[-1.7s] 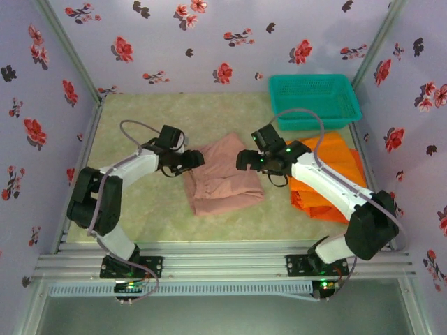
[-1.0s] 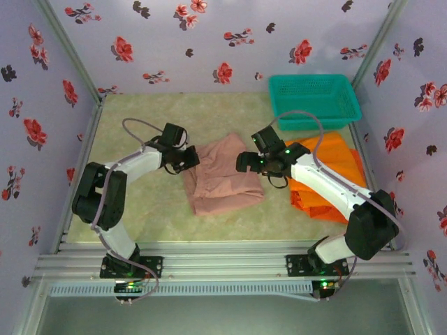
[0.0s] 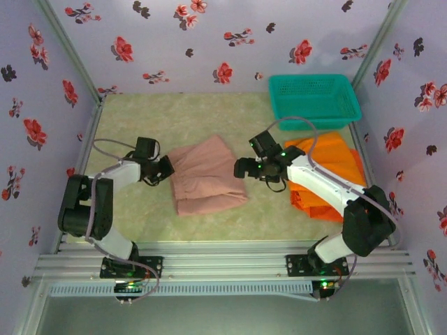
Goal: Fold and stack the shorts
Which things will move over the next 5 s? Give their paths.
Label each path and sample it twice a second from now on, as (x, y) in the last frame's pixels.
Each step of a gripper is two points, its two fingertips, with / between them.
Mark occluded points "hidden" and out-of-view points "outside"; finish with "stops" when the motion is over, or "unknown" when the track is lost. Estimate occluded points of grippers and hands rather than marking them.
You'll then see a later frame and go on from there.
robot's left gripper: (172, 171)/(172, 171) (163, 162)/(175, 154) (172, 194)/(183, 186) (177, 193)/(184, 188) (178, 187)/(184, 184) (183, 190)/(183, 190) (180, 199)/(180, 199) (173, 180)/(186, 172) (199, 181)/(212, 172) (200, 194)/(213, 186) (200, 193)/(213, 185)
robot's right gripper: (239, 172)/(263, 175) (213, 170)/(236, 168) (188, 145)/(210, 146) (182, 149)/(203, 150) (181, 151)/(202, 153) (185, 148)/(205, 152) (187, 147)/(207, 152) (192, 131)/(213, 135) (227, 145)/(249, 147) (227, 161)/(246, 162) (220, 170)/(236, 171)

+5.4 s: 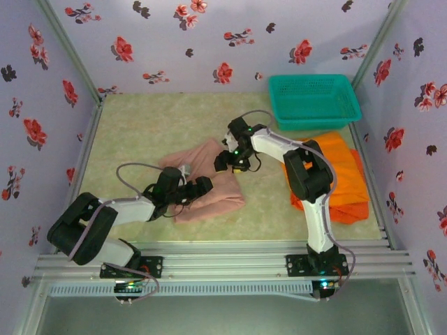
pink shorts: (203, 182) (204, 182) (205, 181) (227, 174) (270, 170) (297, 166) (310, 166) (320, 167) (325, 168) (327, 169) (329, 171)
robot's left gripper: (200, 193)/(213, 185) (200, 193)/(213, 185) (192, 186)/(206, 177) (181, 182)/(195, 174) stops
robot's right gripper: (218, 172)/(231, 172) (217, 172)/(224, 173) (223, 171)/(224, 171) (247, 159)/(247, 158) (279, 149)/(279, 149) (304, 142)/(305, 142) (331, 136)/(332, 136) (346, 142)/(347, 142) (355, 147)/(356, 147) (355, 159)/(358, 159) (339, 152)/(366, 159)

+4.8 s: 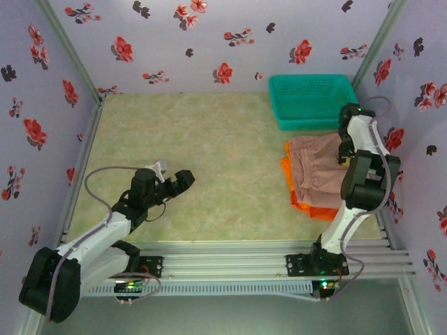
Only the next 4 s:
robot's left gripper: (180, 184)/(194, 175) (179, 183)/(193, 174) (179, 184)/(192, 174) (177, 185)/(191, 175) (177, 185)/(190, 176) (148, 167)/(170, 160) (114, 170)/(139, 162) (113, 167)/(137, 160) (115, 156)/(139, 151)
robot's right gripper: (351, 164)/(373, 163) (304, 120)/(323, 134) (281, 142)/(295, 157) (285, 135)/(298, 149) (282, 171)/(293, 188) (296, 146)/(311, 159) (303, 150)/(325, 156) (301, 155)/(323, 160) (299, 152)/(322, 156)

